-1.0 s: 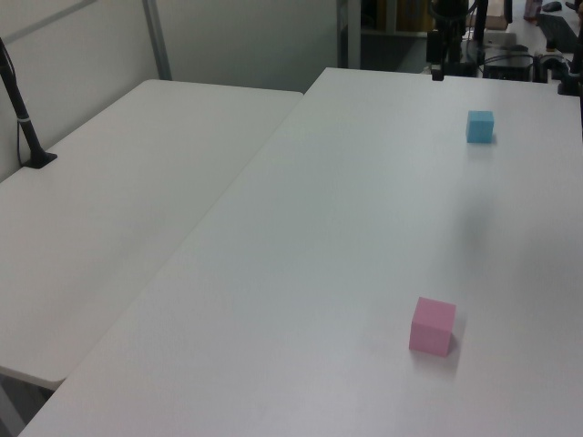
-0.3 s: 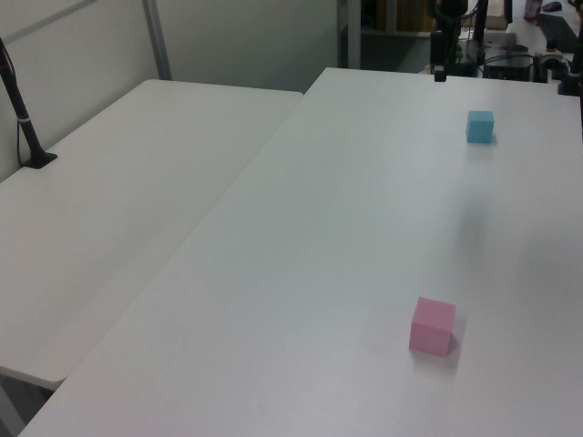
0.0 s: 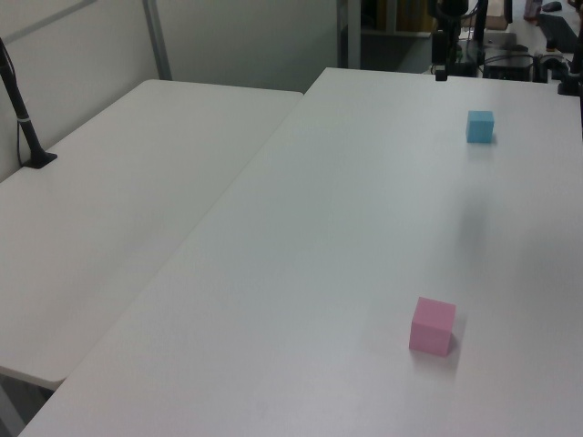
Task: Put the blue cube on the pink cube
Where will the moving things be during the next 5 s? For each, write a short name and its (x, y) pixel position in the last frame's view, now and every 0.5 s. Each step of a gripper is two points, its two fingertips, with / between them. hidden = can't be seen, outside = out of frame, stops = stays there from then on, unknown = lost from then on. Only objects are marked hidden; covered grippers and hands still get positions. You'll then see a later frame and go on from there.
blue cube: (480, 127) (480, 127) (480, 127) (480, 127) (480, 127) (479, 125) (478, 106) (459, 91) (438, 128) (435, 198) (434, 276)
gripper: (450, 63)/(442, 81) (458, 58)/(452, 75) (485, 43)/(481, 59) (494, 75)/(494, 94) (488, 101)/(489, 121) (483, 118)/(484, 133) (482, 104)/(482, 115) (463, 84)/(460, 94) (439, 124)/(438, 138) (445, 192)/(444, 212) (441, 265)/(438, 290)

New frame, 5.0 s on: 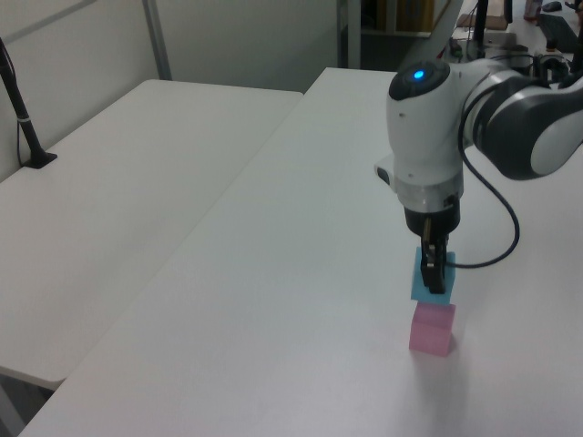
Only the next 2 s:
blue cube: (434, 276) (435, 292) (438, 300) stops
gripper: (441, 264)/(439, 289) (442, 281)/(440, 307) (445, 283)/(443, 320) (425, 228)/(416, 265) (443, 96)/(439, 120)

